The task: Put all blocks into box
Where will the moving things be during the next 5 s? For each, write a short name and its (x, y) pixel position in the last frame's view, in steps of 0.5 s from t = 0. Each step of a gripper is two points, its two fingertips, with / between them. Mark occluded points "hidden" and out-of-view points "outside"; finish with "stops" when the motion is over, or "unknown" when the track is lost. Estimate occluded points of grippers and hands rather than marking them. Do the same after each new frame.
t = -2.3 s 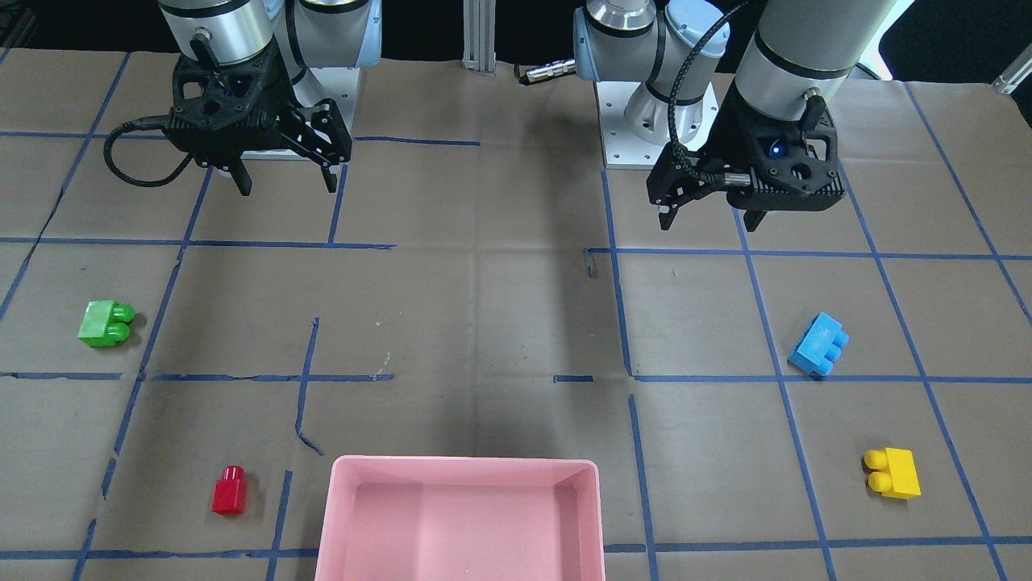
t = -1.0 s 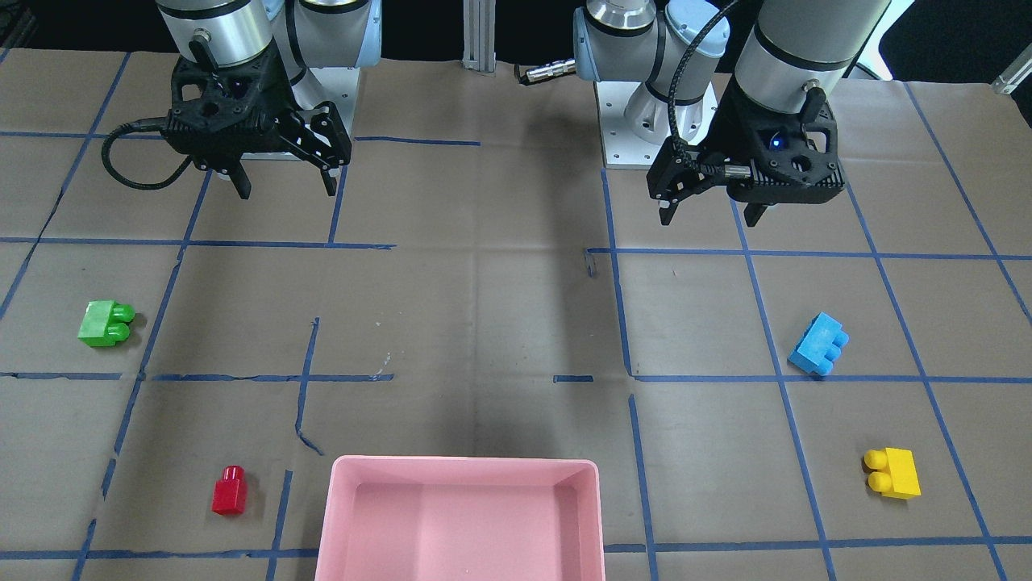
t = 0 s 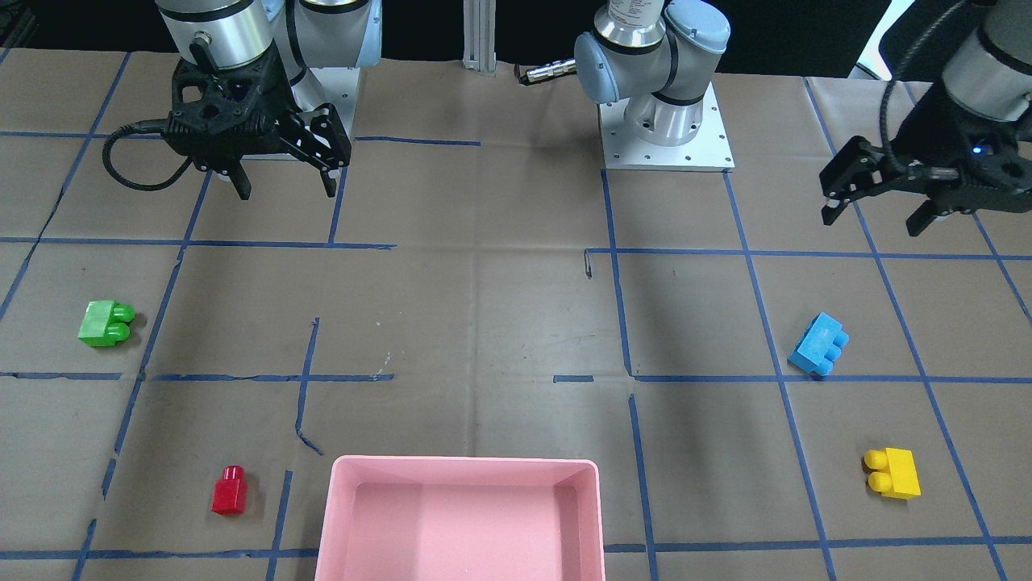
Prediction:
blue block: (819, 344) (819, 344) (819, 344) (819, 344) (819, 344) (819, 344) (816, 344) (813, 344) (819, 347) (856, 358) (893, 370)
robot's left gripper: (942, 229)/(865, 212) (960, 237)/(894, 199) (908, 289)/(853, 252) (879, 336)/(828, 302) (860, 364)/(811, 330) (843, 364)/(795, 330) (834, 360)/(793, 329) (824, 356)/(805, 341) (823, 354)/(817, 349) (842, 359)/(837, 356) (915, 385)/(909, 382)
robot's right gripper: (332, 195)/(255, 198) (324, 198)/(248, 200) (205, 208)/(122, 206) (139, 231)/(59, 240) (138, 265)/(69, 276) (100, 295)/(33, 304) (115, 311)/(56, 315) (122, 318)/(64, 319) (127, 324)/(69, 324) (130, 331)/(73, 332) (144, 326)/(87, 327)

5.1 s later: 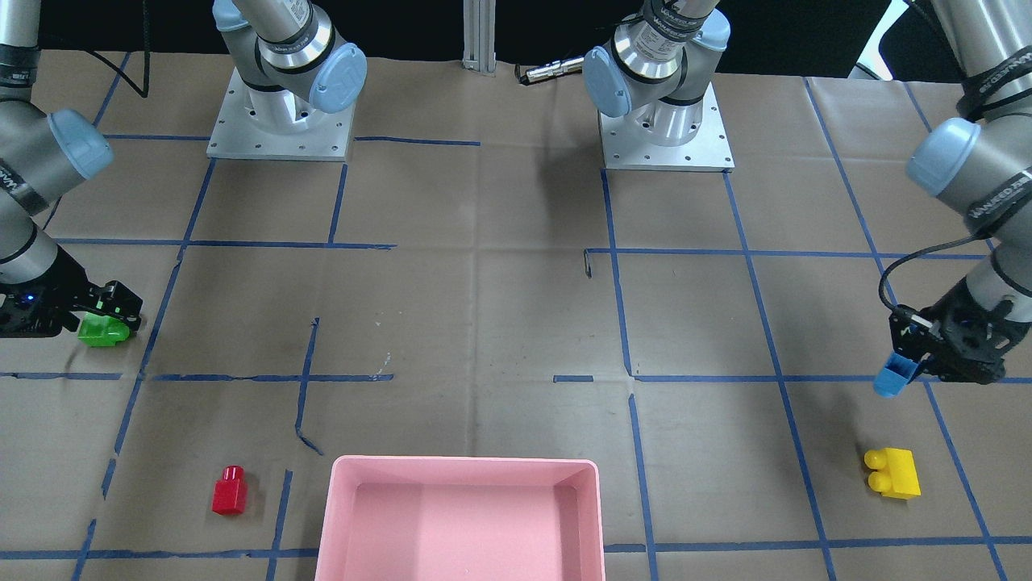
green block: (103, 328) (97, 329) (91, 330) (110, 340) (148, 357) (186, 374) (295, 419) (427, 473) (474, 499) (488, 521) (507, 548)
blue block: (898, 371) (795, 426) (691, 481) (629, 515) (601, 534) (573, 552) stops
robot's left gripper: (916, 392)/(910, 388) (838, 456)/(831, 452) (681, 484)/(674, 483) (575, 518)/(567, 518) (571, 528)/(548, 530) (615, 523)/(541, 531) (751, 509)/(671, 514) (909, 495)/(828, 487) (959, 458)/(893, 446) (933, 458)/(874, 449) (927, 473)/(869, 464)
robot's right gripper: (144, 326)/(89, 326) (141, 326)/(90, 327) (128, 331)/(90, 332) (100, 323)/(59, 324) (70, 350)/(19, 355) (188, 372)/(137, 387) (356, 403)/(308, 425) (490, 466)/(444, 489) (511, 486)/(460, 512) (506, 496)/(431, 538) (398, 484)/(311, 520)

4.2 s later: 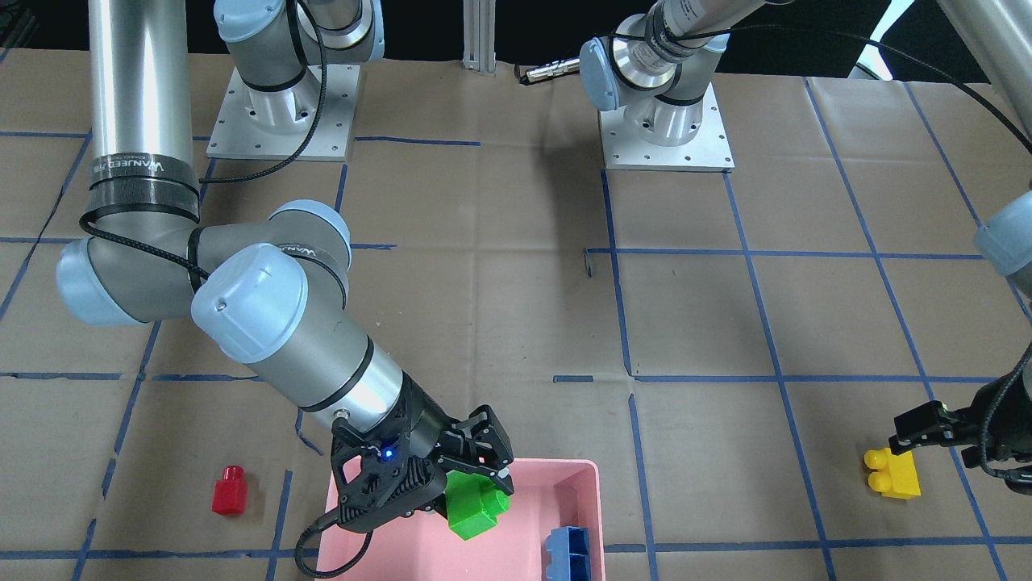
green block: (476, 504) (495, 531) (514, 559) stops
red block: (229, 491) (229, 491) (229, 491) (229, 491) (229, 491) (229, 491) (229, 491) (229, 491) (229, 491) (229, 491) (213, 473)
yellow block: (892, 471) (892, 471) (892, 471) (895, 474) (896, 475) (902, 478) (914, 481) (924, 484) (834, 499) (743, 513) (644, 517)
robot's left gripper: (948, 451)/(886, 441) (930, 464)/(871, 455) (923, 474)/(866, 465) (916, 469)/(864, 463) (917, 471)/(869, 466) (915, 472)/(870, 466) (909, 472)/(874, 468) (932, 478)/(894, 472) (924, 499)/(876, 491) (739, 511)/(688, 512) (558, 480)/(509, 486)
robot's right gripper: (515, 487)/(446, 523) (477, 504)/(398, 546) (346, 452)/(256, 481) (253, 428)/(163, 443) (242, 442)/(164, 450) (260, 442)/(191, 446) (259, 469)/(192, 473) (263, 486)/(196, 490) (262, 487)/(203, 491) (257, 487)/(224, 489) (240, 476)/(214, 479)

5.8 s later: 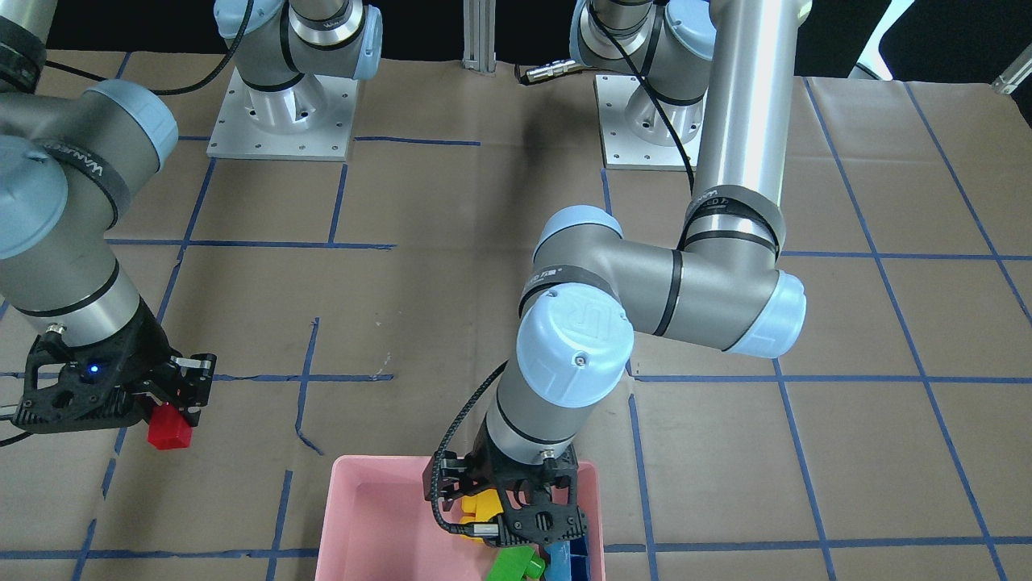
red block: (169, 424) (259, 471) (349, 517) (421, 554) hidden hidden hidden hidden hidden hidden hidden
robot's left gripper: (520, 496)/(452, 503) (668, 484)/(587, 486) (800, 378)/(719, 372) (767, 258)/(690, 252) (752, 230)/(672, 223) (757, 228)/(676, 220) (761, 226)/(680, 219) (773, 228)/(692, 221) stops
robot's right gripper: (202, 424)/(172, 427) (213, 401)/(180, 405) (351, 457)/(321, 464) (454, 540)/(423, 550) (491, 524)/(415, 548) (458, 464)/(374, 488) (369, 308)/(280, 326) (344, 175)/(264, 187) (344, 149)/(267, 159) stops

